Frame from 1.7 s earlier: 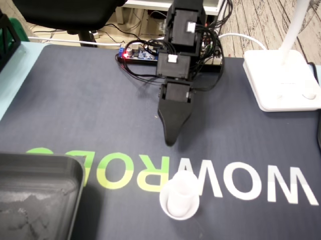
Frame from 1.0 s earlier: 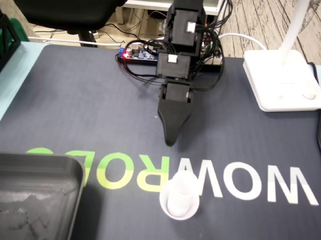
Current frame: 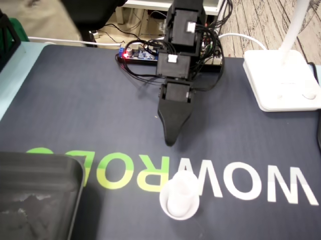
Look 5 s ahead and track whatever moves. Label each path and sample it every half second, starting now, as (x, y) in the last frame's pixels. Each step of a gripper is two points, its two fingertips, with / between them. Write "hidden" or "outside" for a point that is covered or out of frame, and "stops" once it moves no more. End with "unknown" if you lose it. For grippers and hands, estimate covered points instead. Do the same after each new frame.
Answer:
black robot gripper: (170, 144)/(171, 145) (170, 144)/(171, 145) (170, 144)/(171, 145) (170, 144)/(171, 145) (170, 144)/(171, 145) (170, 144)/(171, 145) (171, 145)/(173, 146) (166, 144)/(187, 142) (158, 143)/(200, 140) (156, 154)/(205, 155) (158, 178)/(209, 180)

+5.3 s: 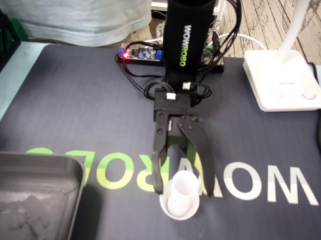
narrow white plastic cup: (183, 194) (183, 194) (181, 193) (178, 191) (178, 188) (165, 181) (84, 175) hidden hidden hidden hidden
black robot gripper: (159, 193)/(210, 195) (164, 206)/(210, 208) (167, 215)/(205, 216) (167, 215)/(192, 217) (167, 214)/(191, 217) (150, 209)/(177, 213) (30, 199)/(66, 209) outside outside outside outside

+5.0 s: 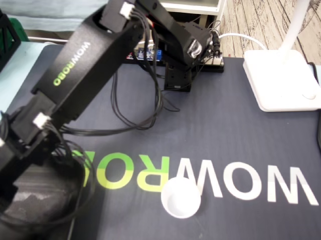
narrow white plastic cup: hidden hidden (1, 221) (78, 204) (155, 188) (200, 183) (191, 187) (184, 193) stops
black robot gripper: outside outside outside outside outside (189, 214)/(213, 215) (179, 216)/(208, 218) (175, 197)/(222, 198) (175, 163)/(223, 163) (166, 150)/(180, 153) (167, 145)/(172, 148)

